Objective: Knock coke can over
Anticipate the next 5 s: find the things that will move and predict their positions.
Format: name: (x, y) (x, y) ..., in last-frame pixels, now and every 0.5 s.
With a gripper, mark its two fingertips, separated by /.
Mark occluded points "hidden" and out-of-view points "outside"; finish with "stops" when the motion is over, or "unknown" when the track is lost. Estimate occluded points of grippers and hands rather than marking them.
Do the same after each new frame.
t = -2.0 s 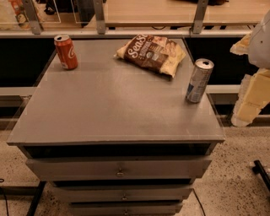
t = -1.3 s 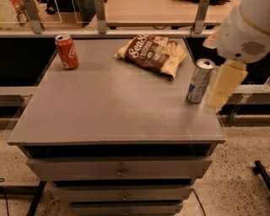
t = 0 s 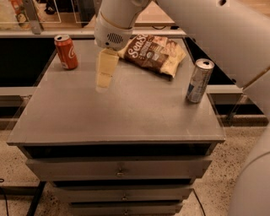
robot gripper: (101, 90)/(101, 57) (94, 85)/(95, 54) (87, 78)/(91, 51) (83, 74)/(89, 49) (81, 74)/(87, 50) (76, 71)/(84, 49) (73, 67)/(81, 48) (69, 68)/(78, 48) (62, 66)/(71, 47) (59, 65)/(68, 46) (56, 63)/(65, 45)

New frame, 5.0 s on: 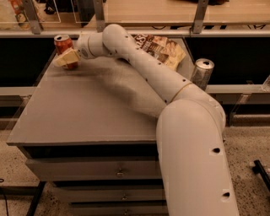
red coke can: (66, 52) (66, 52) (66, 52) (68, 50) (67, 50) (70, 49) (76, 45) (78, 46) (80, 47) (87, 58) (92, 66)
robot gripper: (56, 63)/(65, 45) (56, 61)/(66, 43) (57, 57)/(66, 41) (59, 52)/(65, 42) (59, 50)/(64, 43) (61, 50)/(66, 43) (67, 49)/(71, 41) (69, 50)/(73, 42) (72, 52)/(74, 43) (80, 64)/(82, 53) (85, 72)/(86, 60)

